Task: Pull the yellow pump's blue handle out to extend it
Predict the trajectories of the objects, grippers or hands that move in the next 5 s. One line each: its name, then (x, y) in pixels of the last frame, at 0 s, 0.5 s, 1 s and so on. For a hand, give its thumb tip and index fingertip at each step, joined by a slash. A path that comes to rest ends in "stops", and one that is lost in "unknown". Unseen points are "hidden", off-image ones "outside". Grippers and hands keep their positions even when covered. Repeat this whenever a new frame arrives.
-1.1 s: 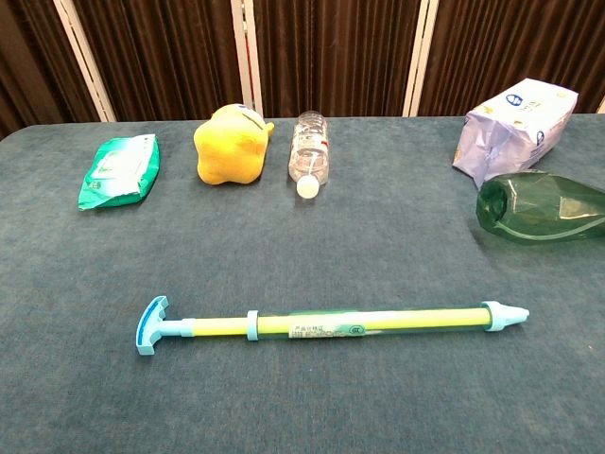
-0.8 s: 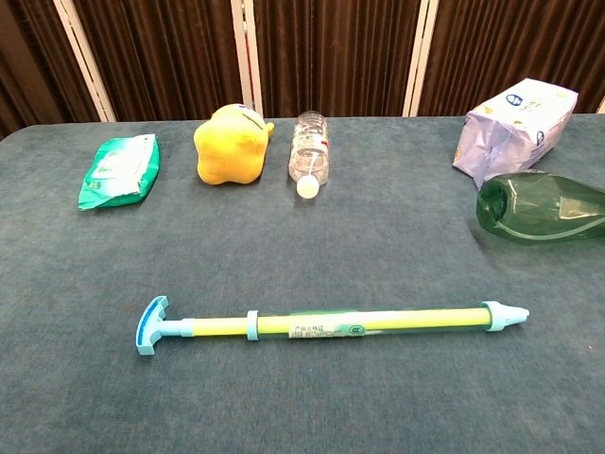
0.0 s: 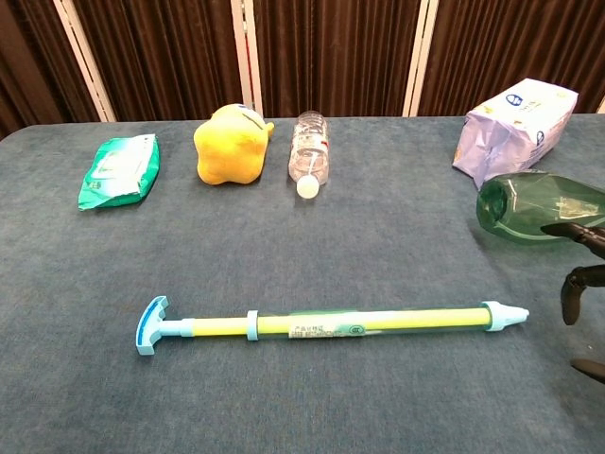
yellow pump with blue handle: (333, 323) (333, 323) (333, 323) (334, 324) (346, 307) (343, 312) (337, 296) (342, 275) (353, 264) (368, 251) (375, 229)
left robot hand: outside outside outside outside outside outside (118, 251)/(127, 201) (170, 273)/(181, 223) (202, 286)/(213, 246) (211, 256)/(216, 244) (202, 234)/(203, 224)
right robot hand: (571, 362)/(569, 323) (514, 348)/(506, 308) (480, 337)/(465, 291) (465, 345)/(458, 307) (464, 340)/(470, 315) (462, 344)/(466, 317) (448, 321)/(453, 295) (445, 294)/(452, 268) (454, 280)/(461, 255) (469, 265)/(477, 243) (489, 246)/(497, 222)

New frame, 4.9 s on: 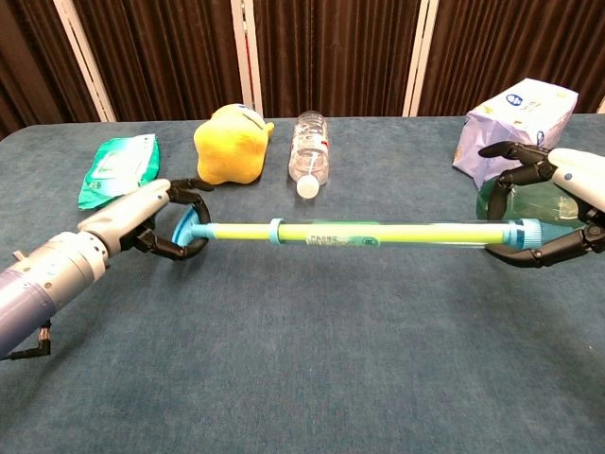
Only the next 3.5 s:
yellow pump with blue handle: (375, 233) (372, 216) (361, 205) (354, 198) (356, 210) (357, 218) (354, 233) (336, 254)
left robot hand: (206, 239)/(208, 229) (184, 214)/(182, 202) (142, 205)/(138, 192) (97, 201)/(93, 187) (73, 210)/(68, 197) (68, 219)/(63, 206) (72, 228)/(70, 204) (59, 253)/(69, 174)
right robot hand: (486, 248)/(493, 224) (503, 236)/(510, 211) (541, 225)/(548, 202) (571, 219)/(579, 196) (592, 232)/(599, 209) (600, 245)/(603, 222) (598, 265)/(601, 233) (603, 282)/(591, 209)

